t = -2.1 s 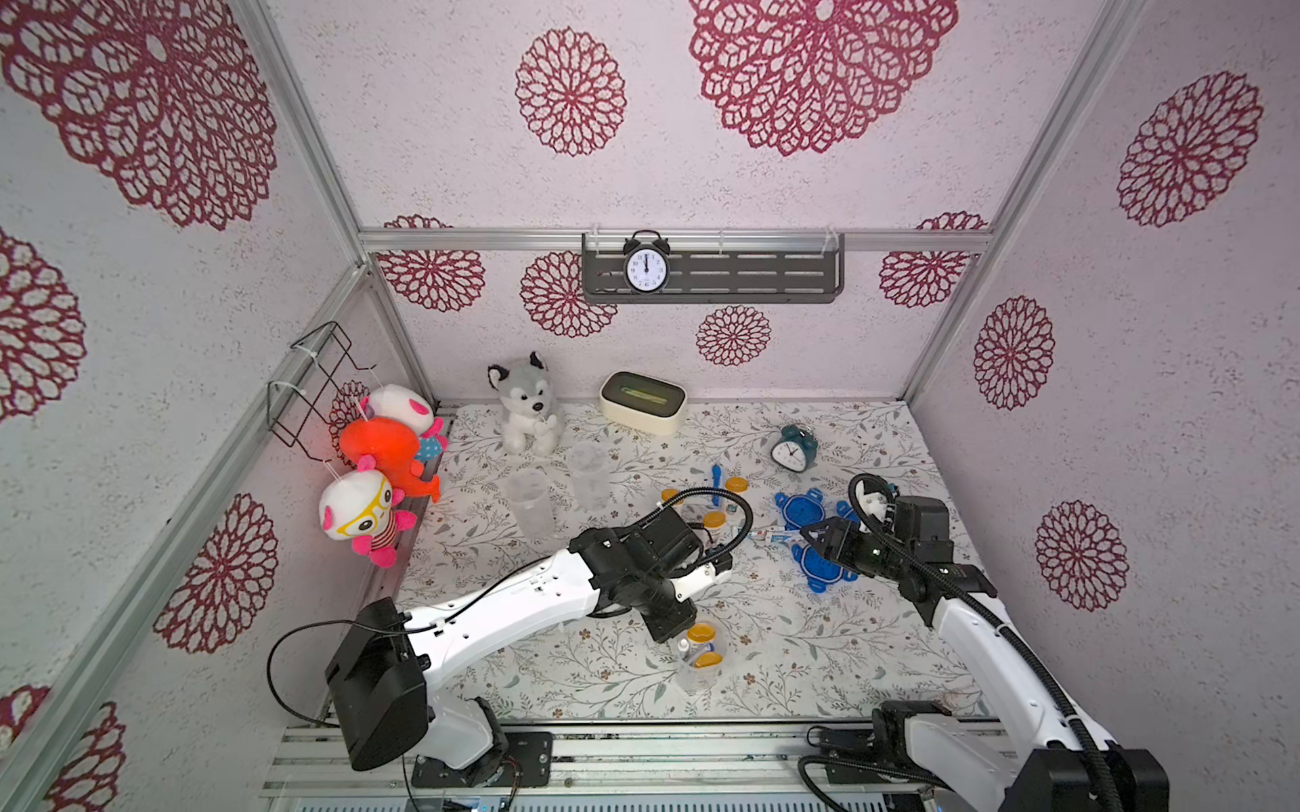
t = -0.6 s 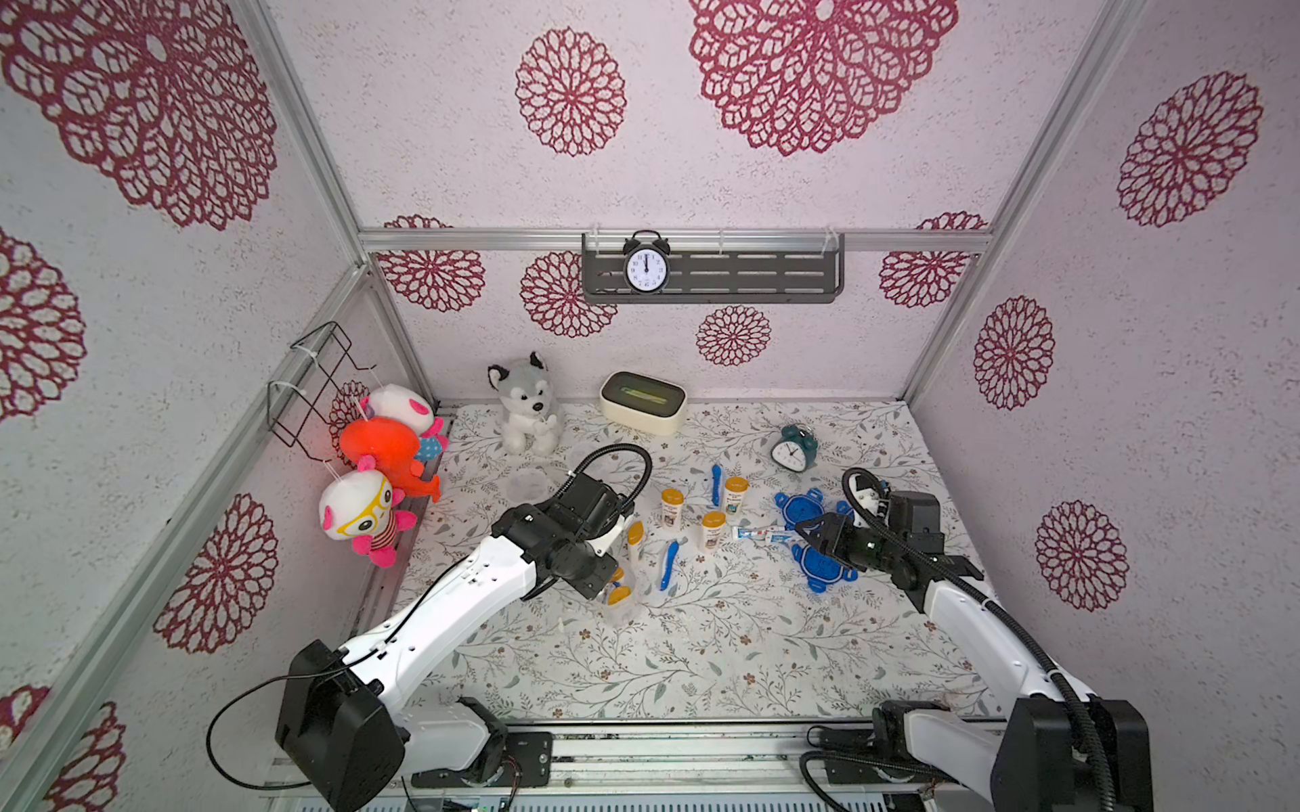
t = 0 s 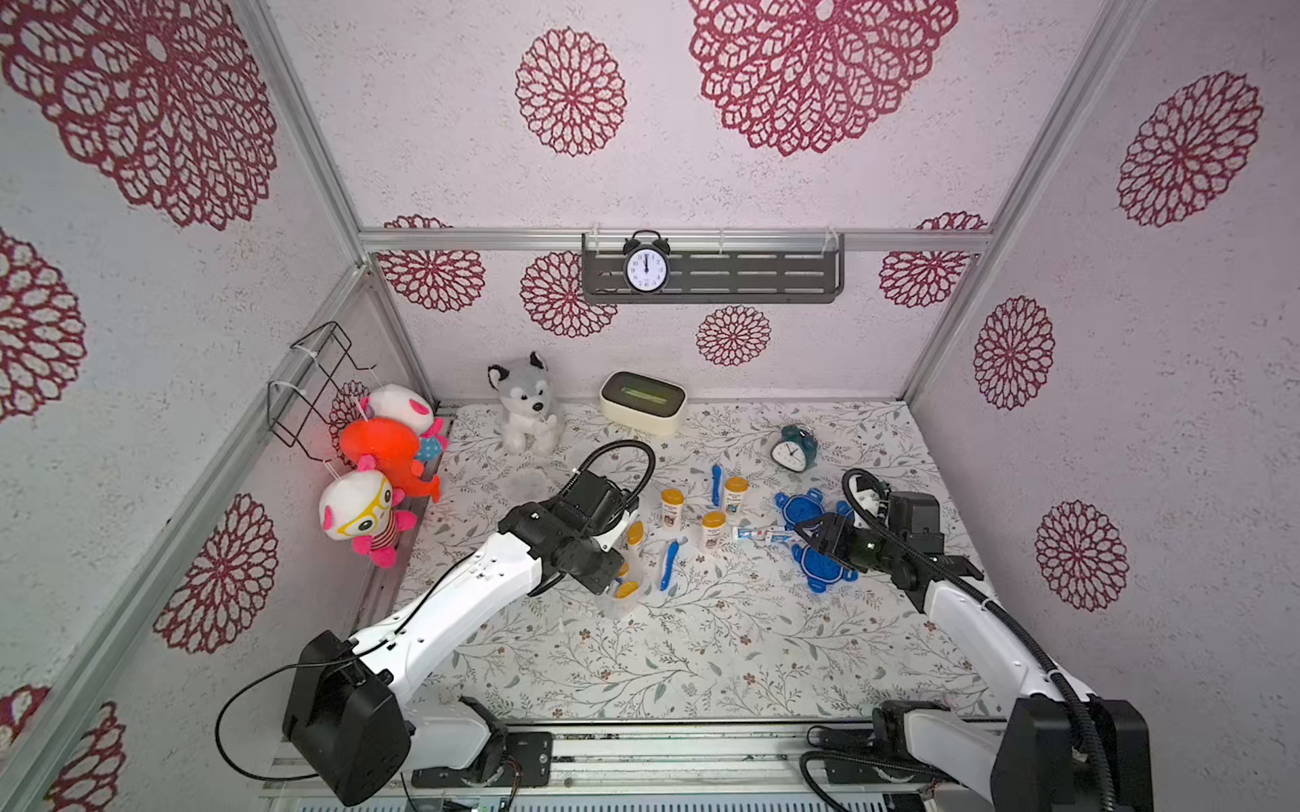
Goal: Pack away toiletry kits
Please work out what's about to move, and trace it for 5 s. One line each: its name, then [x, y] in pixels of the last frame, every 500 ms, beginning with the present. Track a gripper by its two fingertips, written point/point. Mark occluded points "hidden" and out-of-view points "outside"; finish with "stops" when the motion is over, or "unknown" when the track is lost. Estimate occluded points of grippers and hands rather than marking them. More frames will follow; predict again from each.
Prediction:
blue clip lid: [800, 510] [800, 510] [800, 510] [800, 510] [800, 510] [800, 510] [800, 510] [800, 510] [794, 510] [806, 455] [695, 432]
robot's left gripper: [599, 563]/[607, 569] [577, 517]/[610, 534] [616, 479]/[650, 489] [652, 471]/[684, 480] [658, 472]/[690, 481] [660, 472]/[692, 482] [661, 473]/[693, 484] [662, 474]/[693, 484] [662, 474]/[693, 484] [637, 458]/[682, 480] [626, 459]/[664, 498]
robot's right gripper: [795, 527]/[811, 537] [817, 531]/[835, 542] [854, 565]/[867, 578] [851, 563]/[862, 575] [844, 503]/[858, 508] [829, 487]/[841, 486] [817, 491]/[827, 489] [812, 493]/[818, 492] [815, 498]/[816, 498] [834, 450]/[835, 450] [729, 419]/[729, 418]

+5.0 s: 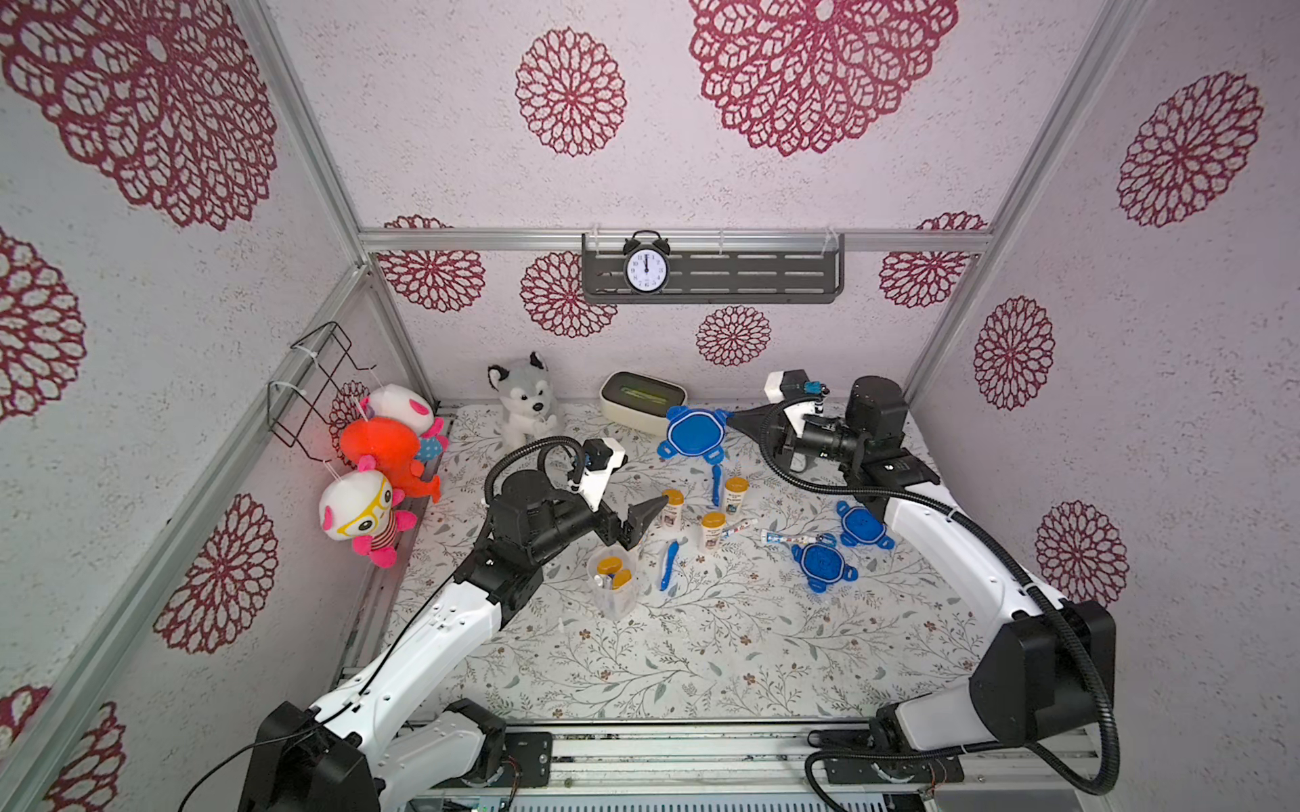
blue clip lid: [695, 432] [673, 436] [652, 440] [659, 427] [665, 423] [669, 423] [672, 424] [674, 430] [673, 442] [656, 473] [640, 503]
robot's left gripper: [626, 459]/[664, 498] [622, 452]/[654, 484] [644, 453]/[647, 456] [651, 432]/[654, 437] [660, 424]/[662, 428] [658, 416]/[660, 421] [666, 424]/[667, 428] [664, 436]/[665, 441] [669, 435]/[670, 439] [648, 433]/[662, 464] [538, 449]/[587, 466]
robot's right gripper: [729, 419]/[729, 418] [699, 436]/[699, 434] [688, 443]/[693, 419] [697, 406]/[706, 414] [695, 404]/[701, 419] [694, 421]/[700, 439] [695, 411]/[699, 427] [694, 411]/[701, 425] [691, 422]/[694, 431] [694, 425]/[695, 427] [680, 467]/[681, 469]

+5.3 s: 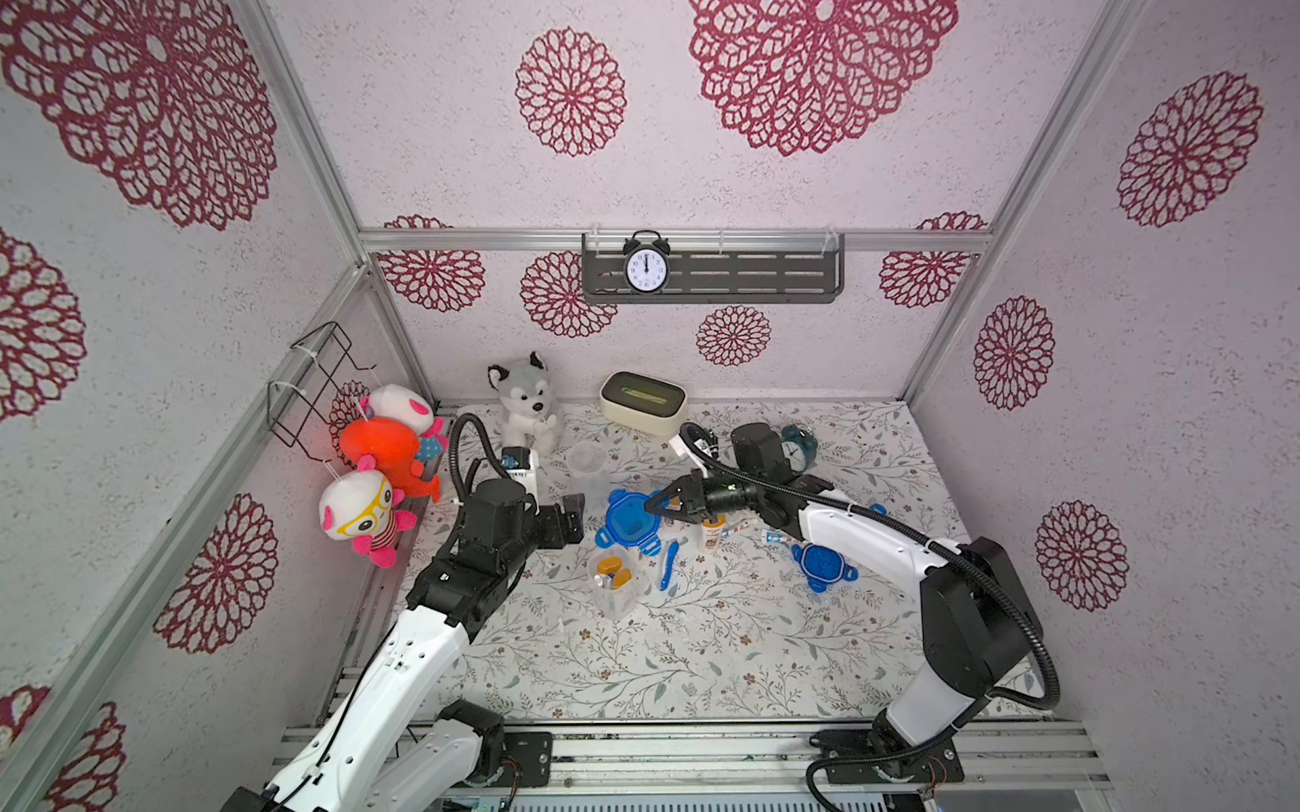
blue clip lid: [630, 522] [607, 550] [607, 556] stops
robot's left gripper: [530, 498]/[582, 497] [535, 547]/[584, 538] [552, 565]/[594, 554] [558, 567]/[598, 557] [565, 567]/[602, 557] stops
robot's right gripper: [646, 506]/[648, 507] [621, 535]/[622, 536] [617, 541]/[619, 543] [619, 546]/[620, 547] [621, 548]/[623, 549] [622, 548]/[623, 549] [621, 546]/[626, 549] [622, 543]/[628, 546] stops

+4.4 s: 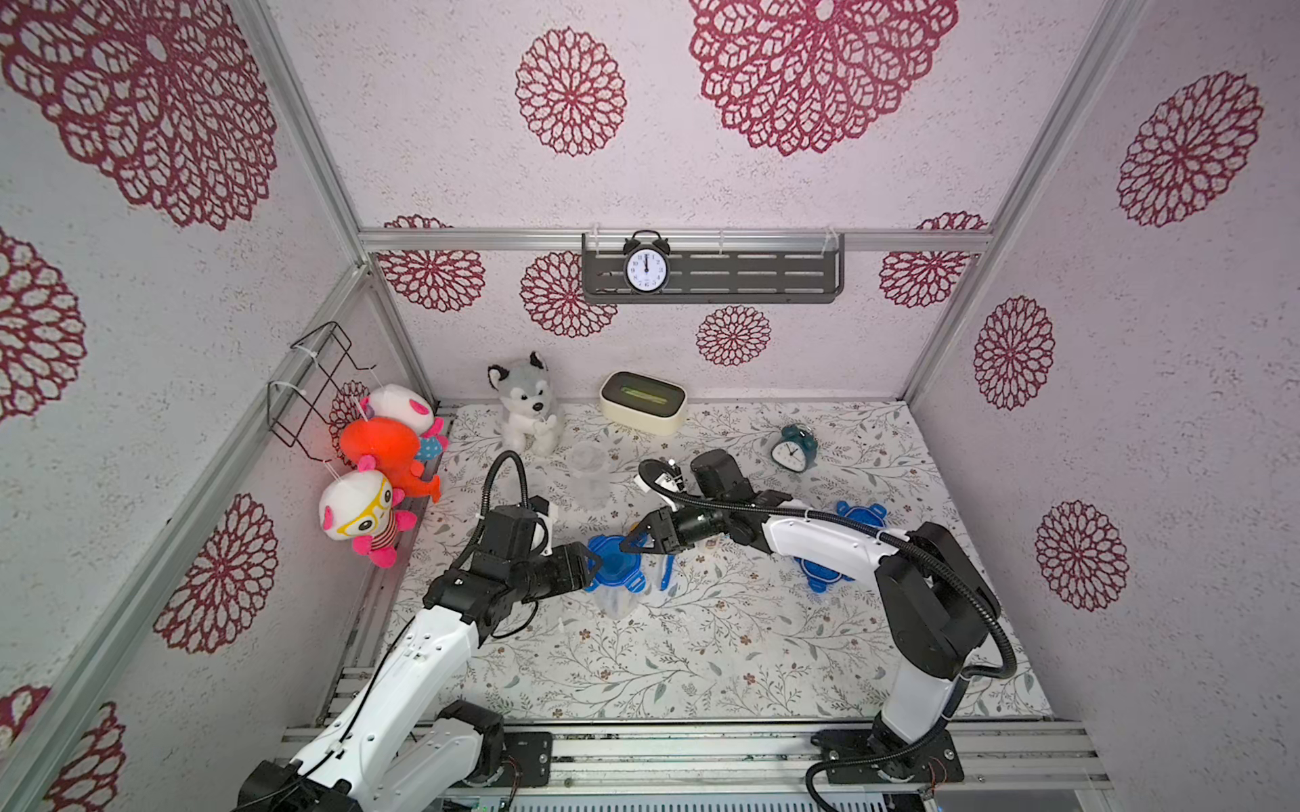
robot's left gripper: [571, 570]/[599, 562] [569, 571]/[595, 563] [570, 570]/[596, 563] [562, 549]/[601, 540] [554, 535]/[604, 524] [549, 555]/[599, 543] [551, 552]/[599, 543] [563, 545]/[606, 537] [550, 552]/[594, 540] [527, 547]/[571, 530] [527, 548]/[571, 530]
robot's right gripper: [622, 547]/[629, 547] [626, 547]/[635, 546] [642, 536]/[655, 534] [668, 536]/[691, 527] [680, 525]/[710, 514] [675, 529]/[707, 514] [626, 563]/[658, 539] [609, 557]/[643, 532] [589, 573]/[633, 540] stops

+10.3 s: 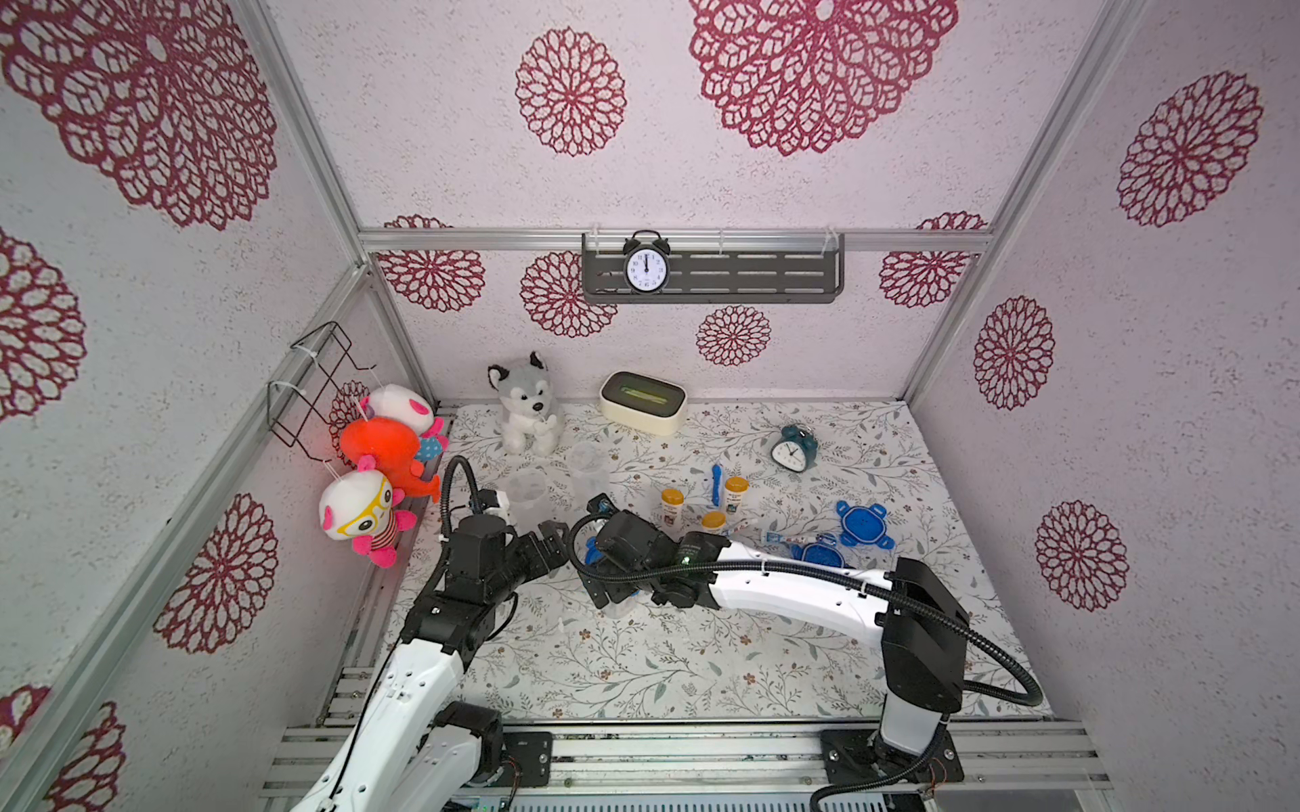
robot's left gripper: [521, 547]/[565, 527] [519, 547]/[563, 527] [522, 545]/[565, 526] [547, 549]/[584, 533] [571, 559]/[602, 544] [578, 572]/[607, 557] [575, 570]/[606, 556] [565, 571]/[603, 555] [570, 525]/[619, 510] [586, 536]/[644, 527] [590, 552]/[648, 551]
robot's right gripper: [586, 576]/[632, 546] [592, 576]/[631, 545] [592, 582]/[627, 545] [602, 591]/[629, 545] [609, 593]/[628, 547] [608, 593]/[626, 546] [624, 599]/[643, 550] [662, 569]/[691, 528] [730, 518]/[776, 511] [756, 530]/[800, 529] [760, 529]/[803, 530]

